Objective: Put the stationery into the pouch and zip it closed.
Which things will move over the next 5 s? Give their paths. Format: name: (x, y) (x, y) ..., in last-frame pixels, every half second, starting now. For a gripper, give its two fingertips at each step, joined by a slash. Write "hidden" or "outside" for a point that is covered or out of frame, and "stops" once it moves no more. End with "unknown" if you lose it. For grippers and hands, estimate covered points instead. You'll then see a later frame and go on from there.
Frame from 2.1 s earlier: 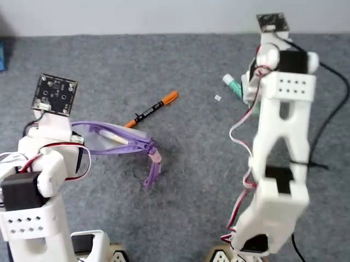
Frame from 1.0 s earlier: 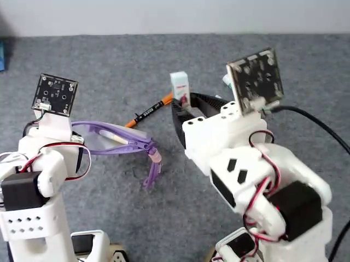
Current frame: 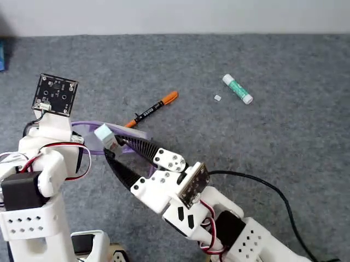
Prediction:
purple mesh zipper pouch: (111, 139) (111, 139) (112, 138) (116, 133) (117, 138) stops
white eraser in sleeve: (107, 138) (102, 137) (100, 136) (107, 136) (99, 138) stops
orange and black marker: (151, 110) (151, 110) (152, 109) (154, 107) (154, 105) (154, 105) (154, 105) (154, 105) (152, 105) (150, 104) (158, 113)
cream pen: hidden hidden hidden (115, 130) (127, 132) stops
left gripper: (68, 133)/(72, 134) (68, 133)/(72, 134) (69, 132)/(72, 134) (73, 132)/(77, 133) (74, 134)/(78, 135) (74, 134)/(78, 135) (74, 134)/(78, 135) (74, 134)/(78, 135) (74, 135)/(78, 136) stops
right gripper: (106, 151)/(118, 138) (101, 148)/(111, 135) (97, 145)/(108, 131) (101, 141)/(119, 117) (153, 110)/(177, 90) (154, 111)/(176, 92) (156, 111)/(174, 95) (157, 112)/(172, 97) (154, 112)/(166, 98) (152, 112)/(160, 99) (157, 117)/(160, 110)

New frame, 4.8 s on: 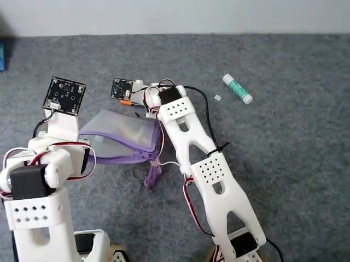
purple mesh zipper pouch: (119, 139) (119, 138) (120, 138) (120, 138) (120, 138) (120, 138) (127, 136) (131, 136) (133, 129) stops
white eraser in sleeve: (99, 140) (99, 140) (100, 139) (100, 139) (100, 139) (100, 139) (107, 137) (112, 139) (114, 135) stops
orange and black marker: (151, 106) (169, 114) (185, 114) (192, 127) (188, 128) (188, 105) (197, 133) (171, 115) (147, 94) (128, 101) (125, 113)
cream pen: (129, 130) (130, 130) (130, 130) (130, 130) (130, 130) (130, 130) (135, 129) (134, 138) (131, 137) stops
left gripper: (75, 137)/(79, 138) (75, 137)/(79, 138) (76, 136)/(80, 138) (76, 136)/(80, 138) (76, 136)/(80, 138) (76, 136)/(80, 138) (85, 135)/(89, 136) (90, 128)/(94, 129) (92, 120)/(96, 122) stops
right gripper: (153, 111)/(156, 103) (167, 117)/(171, 110) (181, 118)/(186, 110) (185, 133)/(195, 121) (186, 132)/(192, 126) (185, 109)/(191, 104) (191, 130)/(199, 126) (167, 119)/(176, 115) (141, 101)/(152, 94) (122, 107)/(133, 99) (137, 104)/(145, 98)

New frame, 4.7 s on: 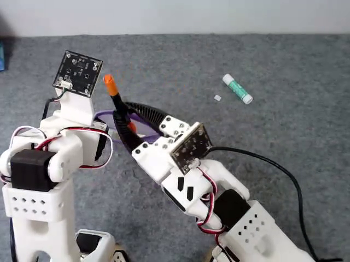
orange and black marker: (121, 106) (127, 117) (134, 129) (135, 133) stops
right gripper: (115, 112)/(125, 104) (151, 98)/(158, 93) (186, 84)/(192, 82) (177, 97)/(181, 96) (143, 121)/(146, 120) (142, 129)/(146, 126) (150, 124)/(154, 121) (171, 78)/(176, 76) (225, 87)/(241, 83) (232, 98)/(249, 84) (233, 99)/(246, 87)

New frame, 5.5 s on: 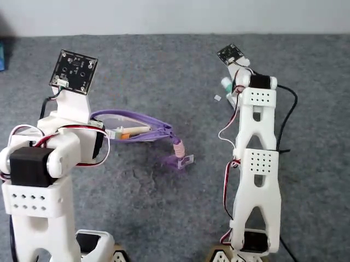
green and white glue stick: (236, 93) (230, 106) (218, 140) (211, 141) (211, 143) (216, 140) (217, 126) (181, 113) (157, 122) (134, 131) (125, 134)
right gripper: (232, 99)/(242, 91) (226, 112)/(235, 104) (219, 150)/(227, 140) (210, 150)/(221, 138) (208, 149)/(219, 139) (211, 142)/(221, 134) (207, 123)/(223, 117) (170, 110)/(191, 102) (151, 110)/(173, 101) (132, 111)/(155, 99) (143, 127)/(164, 115)

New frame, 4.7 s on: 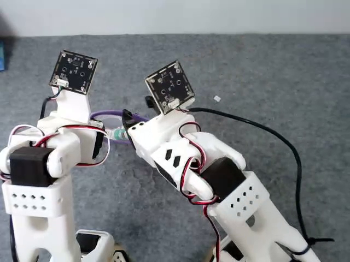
right gripper: (125, 111)/(148, 98) (156, 137)/(175, 126) (178, 158)/(195, 148) (170, 155)/(188, 144) (166, 154)/(185, 144) (165, 149)/(179, 144) (166, 146)/(183, 141) (170, 142)/(185, 136) (174, 144)/(186, 138) (175, 147)/(186, 141) (173, 148)/(186, 141)

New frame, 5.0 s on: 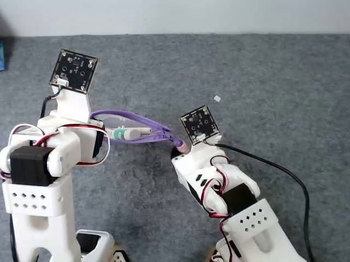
purple mesh zipper pouch: (129, 127) (129, 127) (129, 127) (130, 126) (131, 126) (131, 126) (149, 126) (154, 121) (156, 116) (159, 120) (160, 136)
orange and black marker: hidden hidden hidden hidden hidden hidden hidden (166, 106) (164, 102) (168, 114) (178, 152)
green and white glue stick: (125, 134) (125, 134) (125, 134) (125, 134) (125, 133) (125, 133) (144, 133) (144, 124) (148, 130) (152, 136) hidden
left gripper: (89, 117)/(92, 119) (89, 117)/(92, 119) (89, 117)/(92, 119) (89, 117)/(93, 119) (89, 117)/(93, 119) (89, 117)/(93, 119) (110, 123)/(115, 125) (107, 129)/(145, 144) (79, 123)/(122, 129) (76, 121)/(116, 122) (117, 130)/(154, 142)
right gripper: (173, 148)/(186, 141) (171, 152)/(185, 144) (170, 149)/(182, 146) (171, 143)/(184, 138) (173, 137)/(187, 131) (175, 131)/(190, 123) (183, 102)/(199, 95) (184, 80)/(199, 72) (179, 66)/(195, 57) (170, 68)/(187, 59) (159, 94)/(173, 86)

